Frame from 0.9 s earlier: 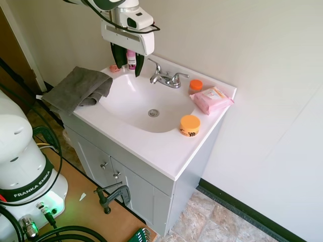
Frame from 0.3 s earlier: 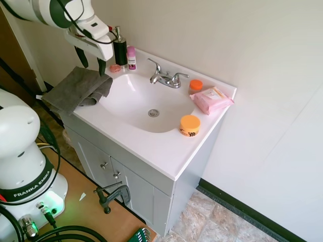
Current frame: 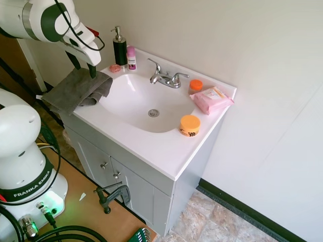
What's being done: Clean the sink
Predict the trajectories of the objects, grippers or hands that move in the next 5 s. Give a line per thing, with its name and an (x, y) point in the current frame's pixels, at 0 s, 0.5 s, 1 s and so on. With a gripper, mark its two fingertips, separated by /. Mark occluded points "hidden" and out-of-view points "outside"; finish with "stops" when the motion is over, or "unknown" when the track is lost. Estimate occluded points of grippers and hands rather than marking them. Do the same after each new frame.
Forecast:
gray towel: (79, 90) (78, 90) (78, 91) (79, 92) (88, 90) (103, 92) (108, 100) (127, 111) (150, 119) (160, 119) (160, 117)
gripper: (95, 75)/(81, 66) (95, 89)/(82, 82) (94, 90)/(81, 84) (92, 90)/(83, 85) (100, 87)/(96, 83) (116, 92)/(114, 88) (117, 105)/(115, 102) (137, 114)/(134, 112) (159, 115)/(155, 114) (173, 116)/(169, 115) (168, 110)/(164, 109)

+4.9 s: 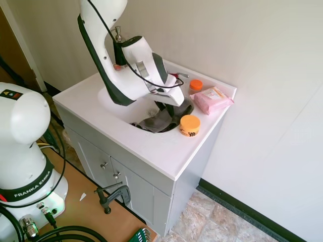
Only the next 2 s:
gray towel: (164, 117) (151, 114) (136, 109) (121, 101) (99, 91)
gripper: (172, 113)/(167, 112) (157, 108)/(153, 106) (140, 108)/(136, 106) (128, 99)/(125, 97) (108, 89)/(106, 86)

